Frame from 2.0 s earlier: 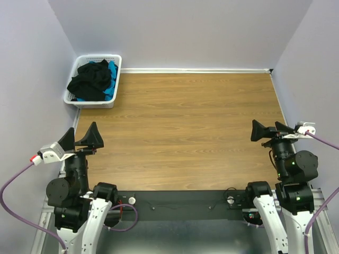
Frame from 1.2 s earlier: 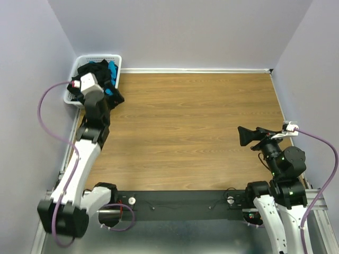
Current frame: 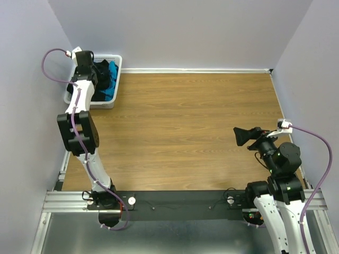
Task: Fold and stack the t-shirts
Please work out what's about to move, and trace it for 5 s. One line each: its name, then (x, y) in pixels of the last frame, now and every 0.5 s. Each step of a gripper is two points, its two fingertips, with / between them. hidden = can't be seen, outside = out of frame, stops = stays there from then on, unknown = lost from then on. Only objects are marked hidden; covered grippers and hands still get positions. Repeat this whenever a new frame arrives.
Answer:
black t-shirt: (90, 80) (149, 73) (205, 104) (198, 112) (191, 119) (186, 125) (204, 118) (222, 111) (223, 112) (223, 114) (219, 115)
robot's left gripper: (96, 76)/(96, 76) (149, 34)/(149, 34) (181, 79)/(181, 79) (159, 112)/(174, 112) (137, 126)/(151, 122) (141, 130)/(153, 126) (139, 128)/(152, 125) (139, 128)/(151, 126) (147, 127)/(158, 126) (180, 124)/(190, 123) (192, 129)/(200, 129)
robot's right gripper: (236, 127)/(250, 128) (242, 121)/(257, 122) (246, 118)/(262, 118) (220, 125)/(234, 126) (214, 131)/(224, 134) (210, 127)/(221, 129) (218, 122)/(218, 122) (252, 73)/(252, 73) (232, 78)/(232, 78) (238, 87)/(238, 87) (236, 96)/(236, 96)

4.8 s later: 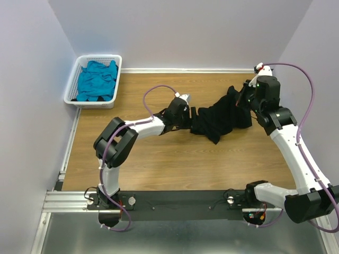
black t-shirt: (222, 115) (216, 115) (187, 114) (147, 115) (146, 123) (168, 137) (180, 144) (182, 143) (184, 141) (186, 139) (192, 132)
robot's left gripper: (189, 125)/(199, 125) (191, 128)/(191, 128) (134, 77)/(134, 77) (94, 66)/(94, 66) (174, 61)/(174, 61) (216, 87)/(233, 94) (147, 126)/(162, 123) (148, 137)/(153, 135) (155, 138)/(158, 137) (157, 137)/(159, 136) (162, 129)/(164, 129)
robot's right gripper: (237, 95)/(237, 95) (238, 96)/(238, 96) (239, 96)/(239, 96) (208, 120)/(208, 121) (212, 110)/(228, 112) (230, 109)/(248, 115) (199, 130)/(214, 126) (182, 137)/(189, 130) (185, 138)/(186, 137) (201, 103)/(201, 103) (217, 102)/(227, 102)

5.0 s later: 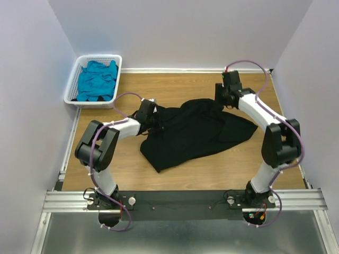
black t-shirt: (192, 132) (193, 121) (194, 121) (195, 121) (195, 121) (202, 118) (208, 116) stops
robot's left gripper: (162, 129)/(164, 128) (151, 99)/(160, 97) (131, 135)/(146, 129) (116, 135)/(131, 127) (115, 135)/(130, 127) (116, 135)/(132, 128) (144, 130)/(159, 128) (166, 118)/(180, 122) (168, 118)/(179, 124) (170, 117)/(178, 125) (172, 117)/(179, 123)
robot's right gripper: (217, 102)/(227, 102) (225, 113)/(235, 115) (183, 135)/(194, 127) (157, 153)/(164, 140) (155, 142)/(155, 141) (184, 109)/(184, 109) (196, 112)/(204, 113) (203, 123)/(212, 124) (206, 124)/(214, 125) stops

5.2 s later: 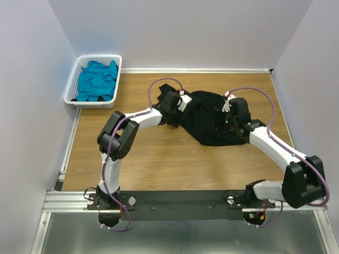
black t-shirt: (208, 116) (208, 116) (208, 116) (204, 117) (204, 116) (209, 110) (212, 103) (204, 100) (196, 106) (194, 90) (199, 111)
robot's left gripper: (171, 118)/(179, 124) (173, 121)/(173, 121) (168, 106)/(168, 106) (153, 105)/(153, 105) (139, 109)/(139, 109) (121, 122)/(121, 122) (120, 88)/(120, 88) (110, 78)/(110, 78) (125, 92)/(125, 92) (118, 33)/(118, 33) (123, 130)/(129, 127)
robot's right gripper: (207, 125)/(216, 125) (208, 125)/(216, 125) (213, 124)/(222, 126) (220, 127)/(230, 129) (222, 129)/(230, 132) (245, 119)/(245, 119) (258, 89)/(258, 89) (263, 87)/(263, 87) (250, 98)/(250, 98) (263, 64)/(263, 64) (240, 125)/(247, 130)

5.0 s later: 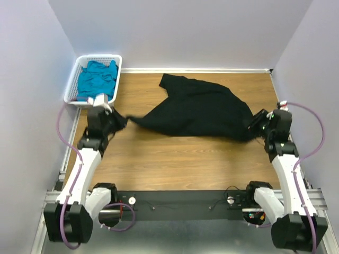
black t-shirt: (199, 110) (197, 118) (197, 118) (197, 118) (197, 118) (196, 118) (195, 117) (193, 117) (190, 123) (190, 123) (198, 114)
robot's left gripper: (124, 118)/(127, 117) (119, 127)/(132, 120) (147, 126)/(160, 123) (148, 133)/(161, 129) (149, 132)/(161, 129) (144, 132)/(156, 128) (142, 120)/(153, 115) (131, 106)/(144, 100) (136, 133)/(149, 128) (150, 137)/(161, 133) (150, 119)/(160, 116)
robot's right gripper: (244, 120)/(249, 123) (233, 117)/(243, 123) (199, 99)/(207, 100) (186, 99)/(192, 99) (183, 100)/(186, 100) (182, 102)/(182, 102) (178, 107)/(178, 107) (154, 159)/(154, 158) (190, 120)/(198, 119) (215, 118)/(223, 120) (225, 114)/(232, 118)

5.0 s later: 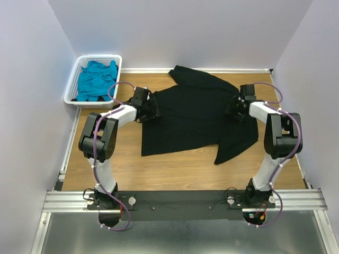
robot's left gripper: (150, 119)/(160, 116) (141, 109)/(157, 106) (138, 141)/(154, 140) (143, 142)/(156, 142) (150, 142)/(152, 142) (151, 136)/(151, 136) (152, 133)/(152, 133) (152, 132)/(152, 132) (151, 131)/(151, 131) stops
robot's right gripper: (225, 114)/(232, 118) (231, 101)/(243, 108) (235, 120)/(249, 127) (235, 121)/(249, 128) (236, 121)/(249, 128) (239, 131)/(252, 138) (229, 135)/(242, 139) (222, 136)/(231, 138) (229, 138)/(233, 138) stops

